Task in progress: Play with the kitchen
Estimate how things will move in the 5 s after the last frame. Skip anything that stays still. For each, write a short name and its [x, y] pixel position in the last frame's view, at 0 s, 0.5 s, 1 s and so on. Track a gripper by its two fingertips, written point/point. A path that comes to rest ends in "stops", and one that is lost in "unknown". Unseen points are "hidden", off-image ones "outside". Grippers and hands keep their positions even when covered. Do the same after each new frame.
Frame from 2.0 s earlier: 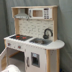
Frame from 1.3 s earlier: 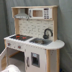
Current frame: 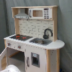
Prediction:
gripper: outside outside/[0, 21] [1, 20]/[7, 21] [6, 18]/[12, 19] [10, 17]/[16, 18] [12, 16]/[18, 17] [16, 15]/[22, 16] [21, 17]/[27, 17] [25, 17]/[31, 18] [28, 17]/[33, 17] [29, 17]/[35, 17]

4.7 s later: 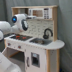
gripper: [28, 17]/[34, 17] [29, 17]/[35, 17] [32, 16]/[32, 16] [31, 17]/[31, 17] [30, 17]/[30, 17] [30, 17]/[30, 17] [30, 16]/[30, 16] [25, 15]/[32, 15] [21, 12]/[27, 12] [17, 9]/[23, 10] [16, 8]/[22, 8]

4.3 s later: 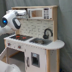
gripper: [17, 10]/[24, 10] [16, 8]/[22, 9] [16, 7]/[22, 8] [14, 7]/[21, 9] [13, 7]/[19, 9] [12, 7]/[18, 9] [11, 7]/[17, 10] [11, 7]/[17, 10] [12, 7]/[17, 11] [13, 8]/[18, 12] [14, 9]/[19, 14]

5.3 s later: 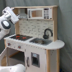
gripper: [15, 9]/[19, 15] [15, 10]/[19, 16] [16, 10]/[19, 16] [17, 10]/[19, 17] [19, 11]/[21, 17] [21, 11]/[23, 18] [24, 11]/[26, 18] [25, 10]/[27, 17] [28, 11]/[29, 18] [24, 10]/[26, 17] [24, 10]/[25, 17]

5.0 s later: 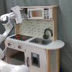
gripper: [24, 10]/[25, 17] [25, 11]/[25, 15] [26, 13]/[26, 13] [30, 13]/[30, 13] [33, 13]/[33, 13] [34, 13]/[34, 13] [34, 14]/[34, 14] [34, 15]/[34, 15] [34, 15]/[34, 15] [32, 14]/[32, 14] [32, 15]/[32, 15]

